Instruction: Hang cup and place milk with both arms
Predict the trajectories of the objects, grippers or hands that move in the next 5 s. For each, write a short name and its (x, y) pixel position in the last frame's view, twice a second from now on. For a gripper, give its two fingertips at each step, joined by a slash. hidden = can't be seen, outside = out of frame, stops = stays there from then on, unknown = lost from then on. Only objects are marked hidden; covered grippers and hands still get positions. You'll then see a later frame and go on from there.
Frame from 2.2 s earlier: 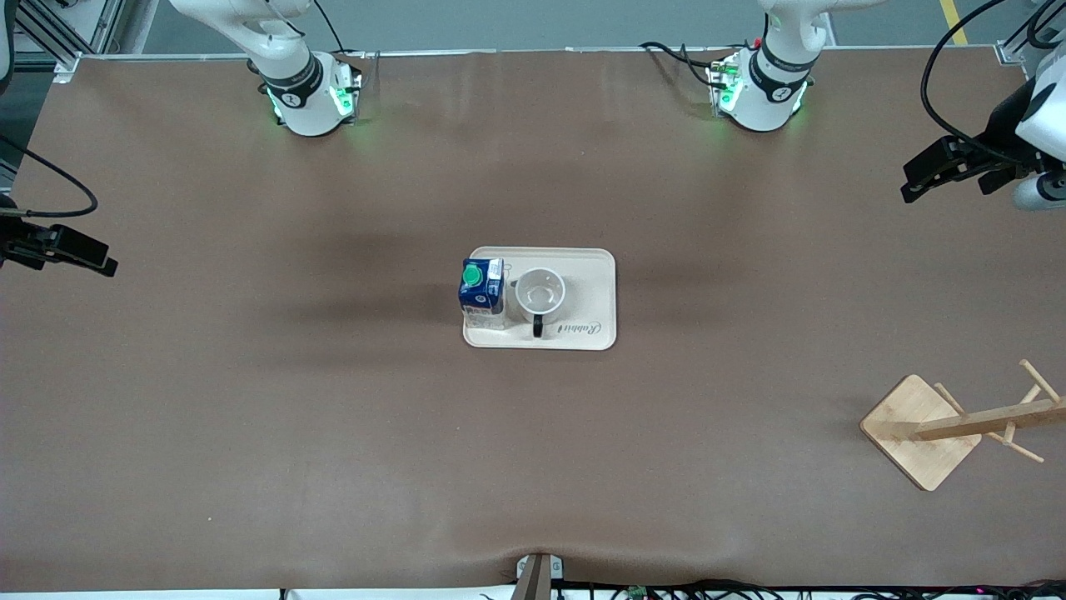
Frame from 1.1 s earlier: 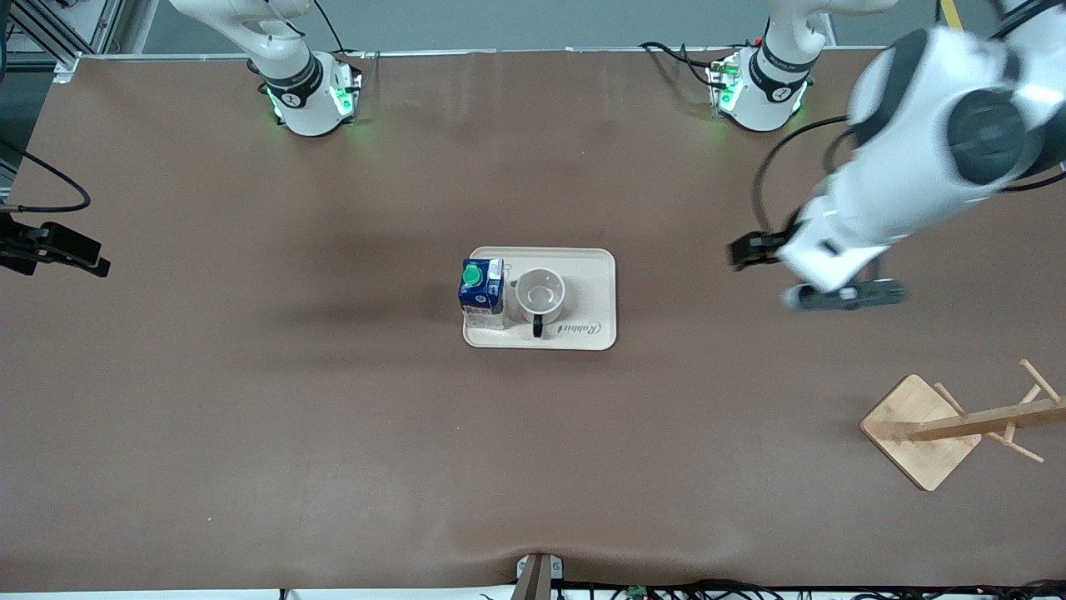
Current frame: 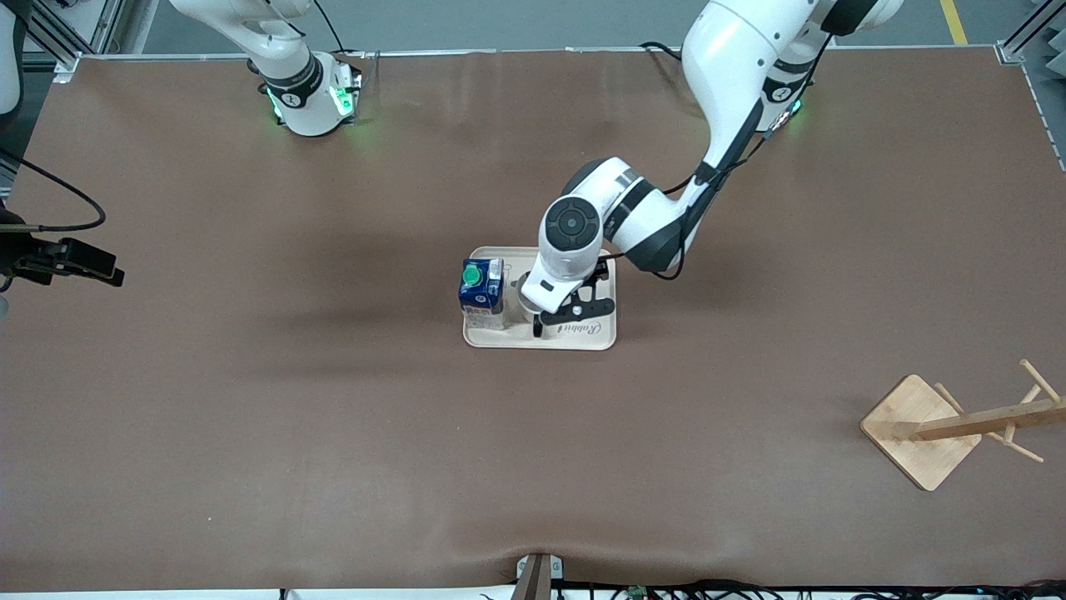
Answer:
white smiley mug: (540, 295) (540, 295) (544, 298) (642, 304) (739, 310) (848, 305) (948, 295) (976, 312) (997, 332) (1008, 332) (1012, 333)
blue and white milk carton: (483, 292) (483, 292) (483, 292) (483, 292) (483, 292) (483, 292) (483, 292) (483, 292) (474, 293) (408, 303) (287, 327)
robot's left gripper: (545, 288)/(587, 280) (555, 290)/(574, 287) (562, 293)/(566, 292) (624, 296)/(628, 295) (763, 304)/(767, 304) (871, 290)/(875, 290) (987, 286)/(991, 286) (1012, 300)/(1016, 300) (1035, 322)/(1039, 322) (1049, 319)/(1053, 319) (1050, 321)/(1054, 321)
robot's right gripper: (53, 278)/(119, 280) (65, 281)/(130, 282) (108, 299)/(168, 296) (169, 283)/(228, 283) (328, 271)/(383, 276) (454, 274)/(504, 282) (455, 276)/(504, 285) (464, 281)/(508, 288) (468, 279)/(499, 284) (380, 291)/(413, 294) (250, 325)/(280, 329)

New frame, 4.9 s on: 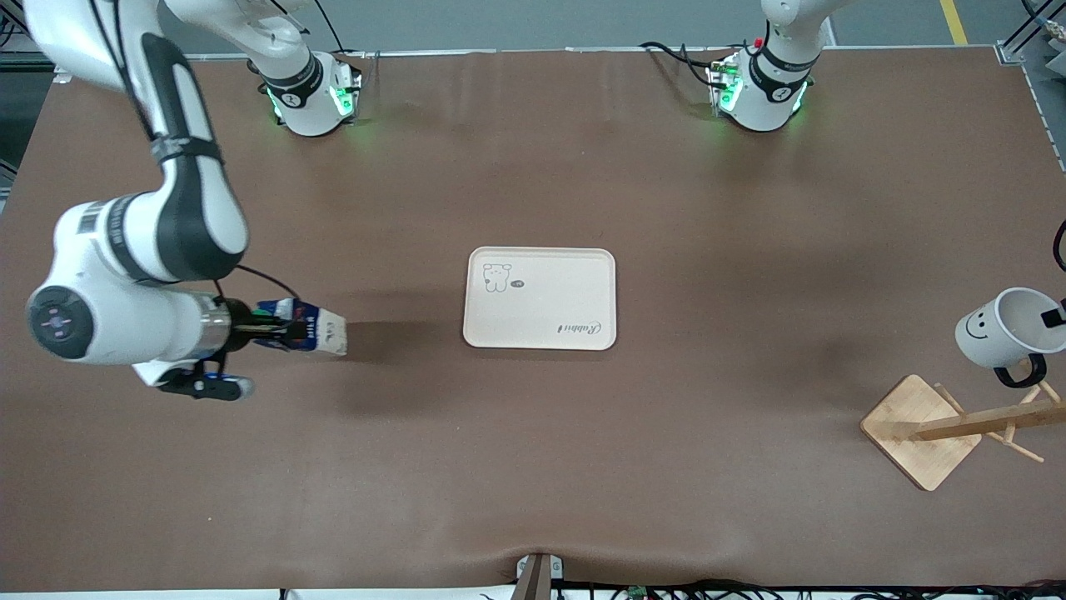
white smiley mug: (1011, 333) (1007, 354) (999, 384) (1002, 377) (997, 390) (995, 394) (999, 388) (1003, 378) stops
blue and white milk carton: (301, 327) (252, 326) (235, 319) (230, 310) stops
robot's left gripper: (1049, 321)/(1053, 321) (1053, 321)/(1057, 321) (1044, 326)/outside (1030, 301)/outside (987, 268)/(1058, 262) (967, 269)/(1040, 265) (930, 233)/(1004, 233) (931, 194)/(1003, 192) (936, 192)/(1008, 190) (941, 190)/(1011, 185) (907, 186)/(977, 179)
robot's right gripper: (269, 324)/(300, 327) (204, 326)/(233, 331) (198, 312)/(226, 315) (193, 304)/(220, 307) (188, 300)/(229, 305) (161, 304)/(208, 308) (145, 332)/(200, 332) (84, 304)/(150, 303) (72, 227)/(138, 217) (31, 214)/(102, 208) (26, 214)/(103, 209)

